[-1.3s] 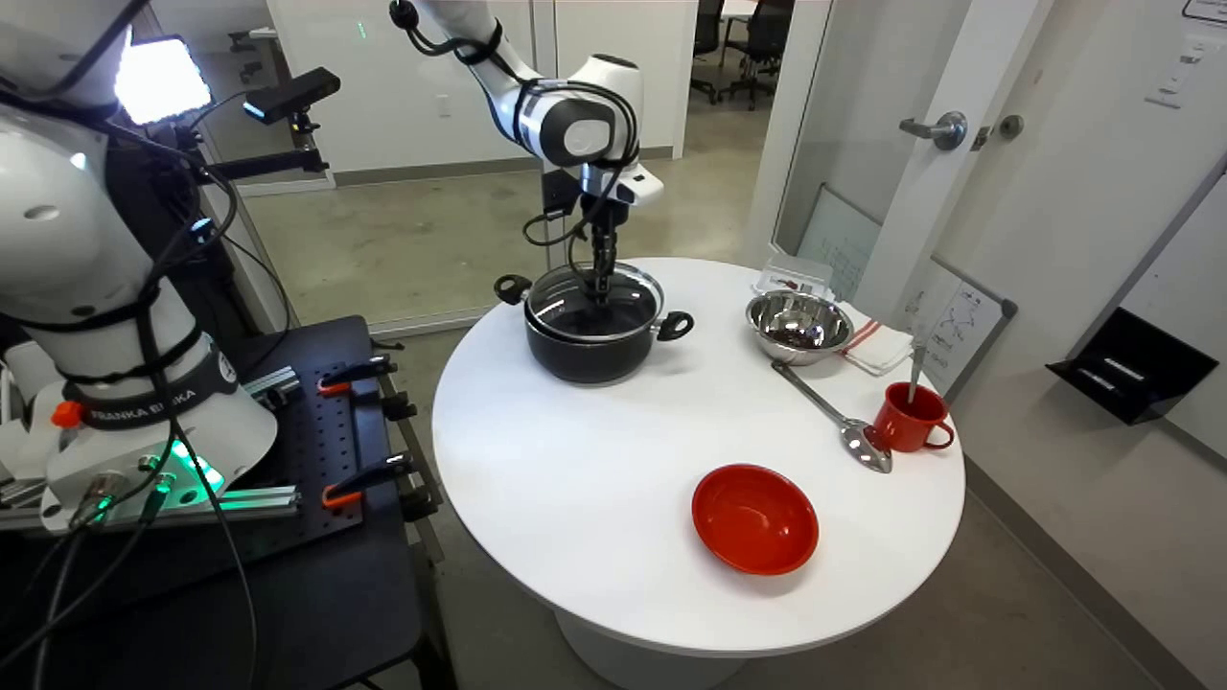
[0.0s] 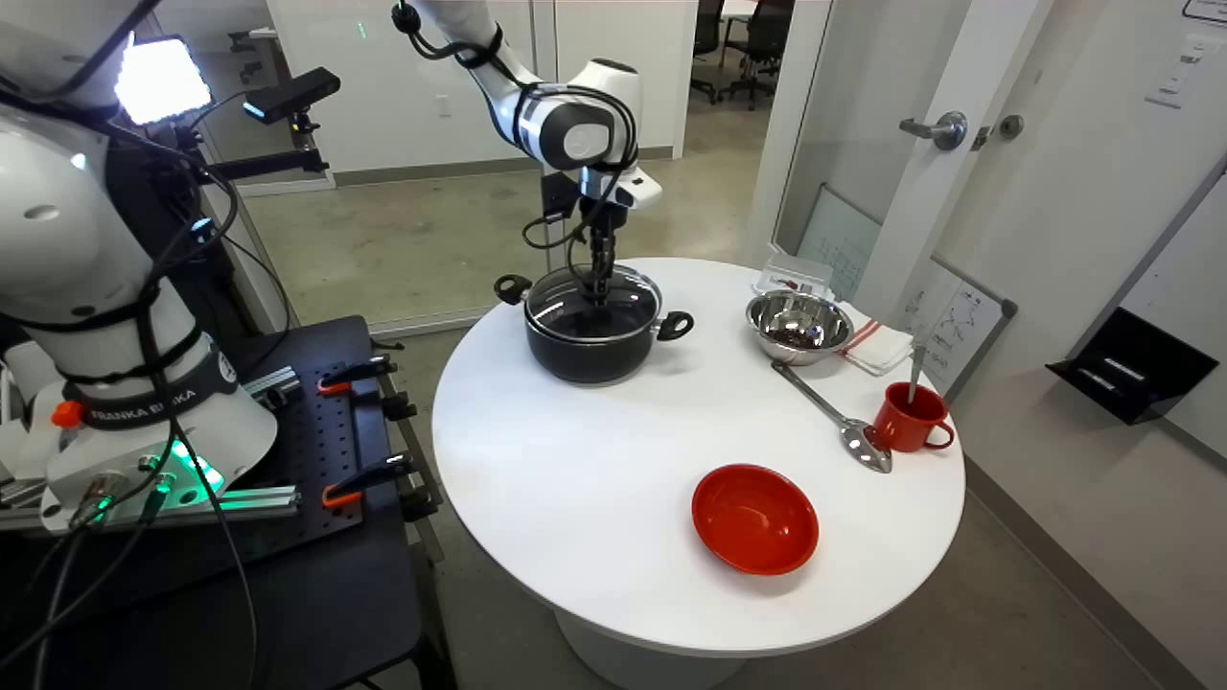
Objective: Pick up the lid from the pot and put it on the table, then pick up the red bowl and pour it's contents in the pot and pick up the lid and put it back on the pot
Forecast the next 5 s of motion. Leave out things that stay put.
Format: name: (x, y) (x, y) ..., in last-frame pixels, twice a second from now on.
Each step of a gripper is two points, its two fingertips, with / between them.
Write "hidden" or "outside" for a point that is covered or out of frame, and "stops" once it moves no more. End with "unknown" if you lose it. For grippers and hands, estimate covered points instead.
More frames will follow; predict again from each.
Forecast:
gripper: (602, 292)/(599, 278) (597, 289)/(594, 276) (599, 291)/(596, 277) (600, 292)/(597, 279) (599, 297)/(596, 284) (597, 298)/(594, 284) (597, 298)/(594, 285) (598, 300)/(594, 284) (601, 299)/(595, 275) (599, 260)/(590, 235) (602, 214)/(593, 189)

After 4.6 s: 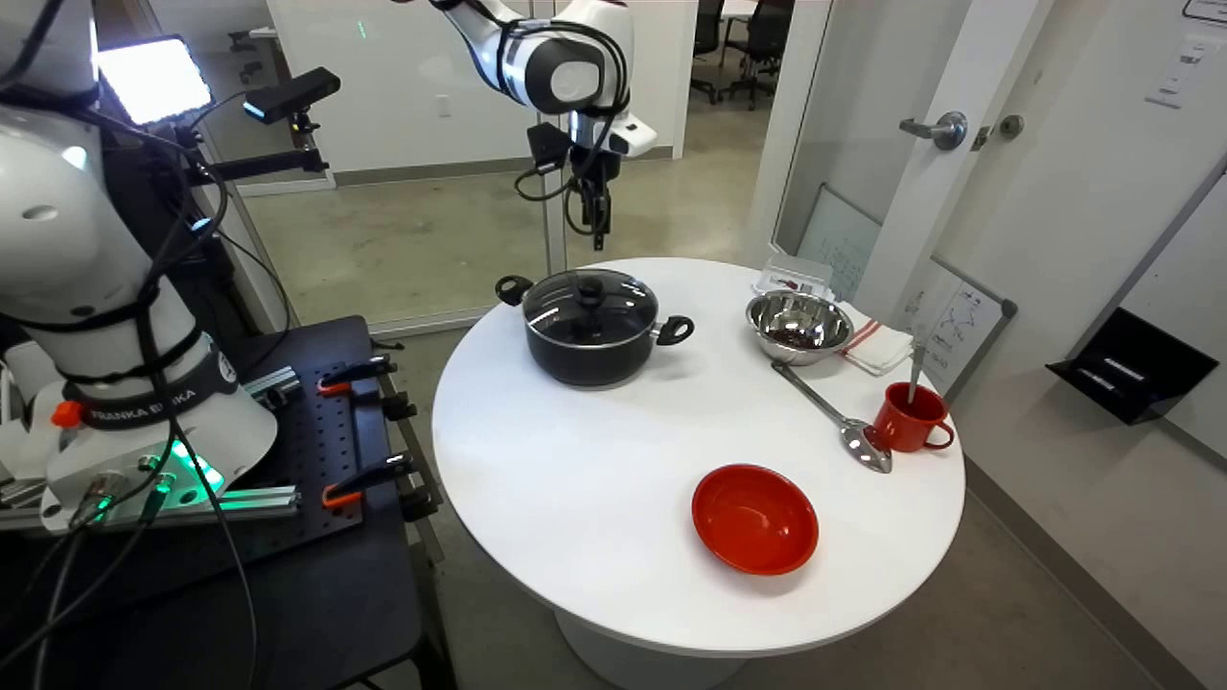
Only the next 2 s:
gripper: (599, 250)/(590, 226) (604, 205)/(596, 180) (632, 200)/(628, 162) (664, 295)/(671, 249) (672, 339)/(680, 298)

